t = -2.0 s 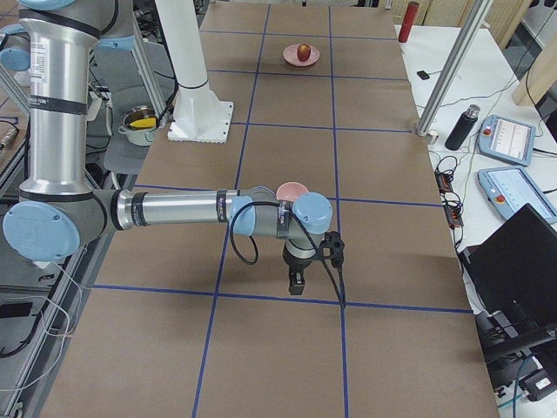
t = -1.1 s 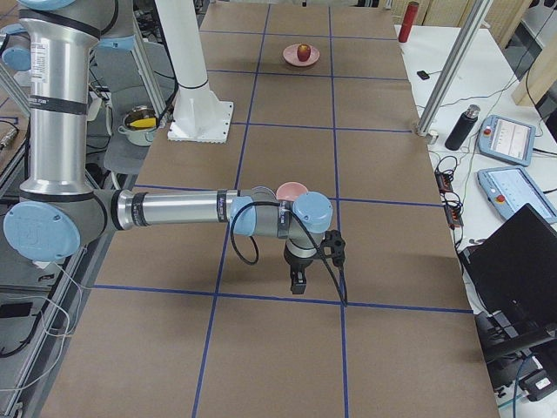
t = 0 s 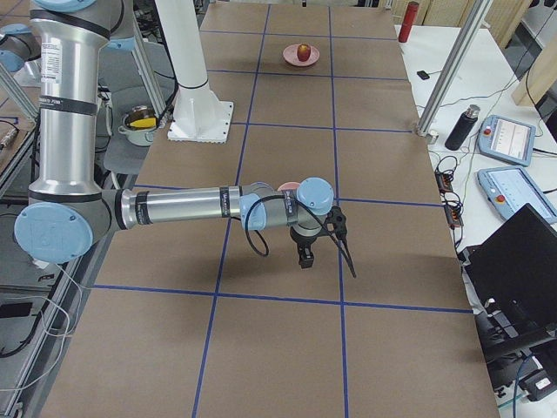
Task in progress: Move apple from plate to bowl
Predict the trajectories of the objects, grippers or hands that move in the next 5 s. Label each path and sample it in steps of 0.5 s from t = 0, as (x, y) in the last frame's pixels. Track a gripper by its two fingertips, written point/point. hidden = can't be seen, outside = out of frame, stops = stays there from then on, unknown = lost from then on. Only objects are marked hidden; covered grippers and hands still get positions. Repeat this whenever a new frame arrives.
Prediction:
pink bowl: (292, 196) (292, 196) (292, 196) (292, 196) (293, 197) (295, 189) (300, 172) (306, 155) (317, 137) (326, 121) (325, 123)
robot's left gripper: (306, 1)/(304, 8) (306, 1)/(304, 8) (308, 2)/(305, 8) (309, 3)/(306, 10) (310, 3)/(306, 10) (310, 3)/(306, 10) (310, 3)/(307, 10) (312, 5)/(309, 11) (317, 15)/(316, 21) (314, 26)/(313, 33) (305, 37)/(305, 44)
robot's right gripper: (296, 237)/(302, 264) (294, 214)/(297, 238) (292, 204)/(293, 226) (291, 199)/(292, 220) (291, 199)/(291, 219) (290, 207)/(290, 214) (290, 201)/(290, 202) (303, 163)/(303, 164) (314, 137)/(313, 138) (322, 131)/(322, 132) (321, 132)/(321, 133)

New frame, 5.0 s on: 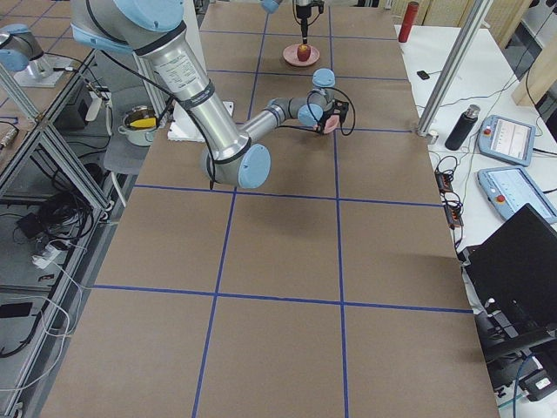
red apple: (304, 52) (304, 52) (304, 52) (304, 52) (304, 52) (308, 56) (314, 60) (326, 84) (326, 103) (325, 118) (325, 119)
robot's left gripper: (305, 37)/(305, 44) (303, 41)/(302, 49) (303, 44)/(302, 52) (304, 47)/(303, 56) (305, 49)/(304, 57) (304, 49)/(303, 57) (315, 59)/(315, 66) (327, 82)/(329, 91) (329, 102)/(331, 112) (326, 113)/(328, 123) (326, 115)/(328, 125)
robot's right gripper: (321, 132)/(321, 133) (321, 131)/(320, 134) (322, 122)/(319, 137) (324, 119)/(320, 137) (325, 125)/(320, 144) (326, 136)/(320, 157) (313, 190)/(312, 214) (306, 225)/(308, 251) stops

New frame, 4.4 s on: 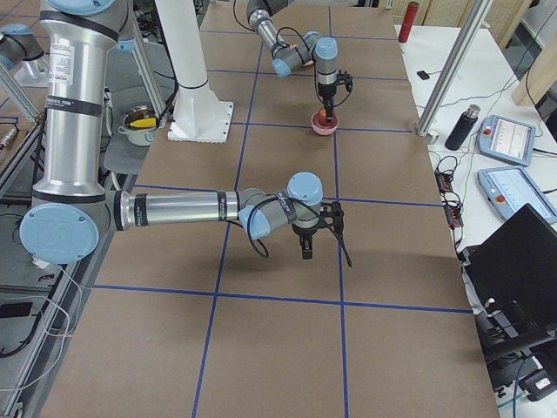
robot's left gripper: (326, 112)/(328, 122) (326, 115)/(328, 125) (324, 115)/(326, 126) (321, 102)/(323, 114) (315, 57)/(311, 67) (315, 30)/(310, 37) (316, 17)/(311, 24) (315, 16)/(311, 22) (313, 13)/(311, 20) (325, 5)/(324, 13) outside/(321, 7)
robot's right gripper: (304, 228)/(307, 253) (304, 228)/(307, 253) (304, 227)/(307, 253) (305, 226)/(308, 252) (305, 226)/(308, 252) (308, 223)/(311, 249) (312, 236)/(315, 263) (317, 241)/(322, 268) (318, 242)/(323, 270) (324, 240)/(328, 268) (330, 238)/(333, 266)

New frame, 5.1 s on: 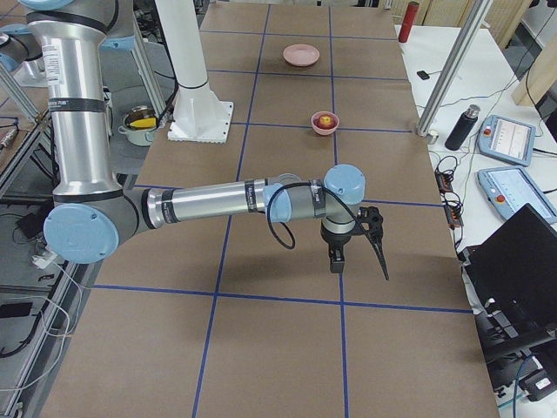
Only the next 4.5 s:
robot's right gripper: (331, 239)/(334, 267) (329, 243)/(333, 272) (326, 247)/(329, 276) (325, 247)/(328, 276) stops

